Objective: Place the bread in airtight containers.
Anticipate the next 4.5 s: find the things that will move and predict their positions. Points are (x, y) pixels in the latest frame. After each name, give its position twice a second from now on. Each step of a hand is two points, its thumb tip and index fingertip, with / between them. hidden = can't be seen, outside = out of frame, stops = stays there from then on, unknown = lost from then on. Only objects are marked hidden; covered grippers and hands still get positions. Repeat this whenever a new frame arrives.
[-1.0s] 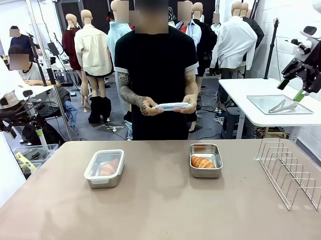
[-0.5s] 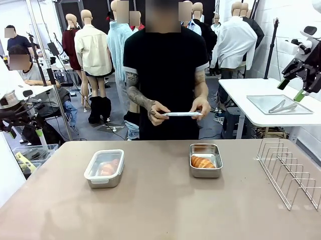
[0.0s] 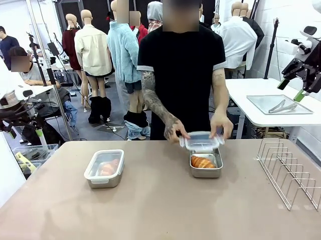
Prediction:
clear plastic snap lid: (202, 141) (204, 149) (206, 155) stops
hand on the left: (189, 137)/(179, 142) (191, 144)/(182, 151) (193, 149)/(185, 159) (196, 150)/(192, 162) (214, 156)/(210, 171) (204, 151)/(200, 166) (159, 146)/(156, 156) (131, 143)/(128, 149) stops
hand on the right: (211, 136)/(224, 140) (214, 144)/(224, 151) (216, 151)/(224, 159) (215, 150)/(220, 156) (208, 146)/(210, 149) (205, 144)/(209, 149) (196, 143)/(200, 149) (190, 143)/(193, 149) stops

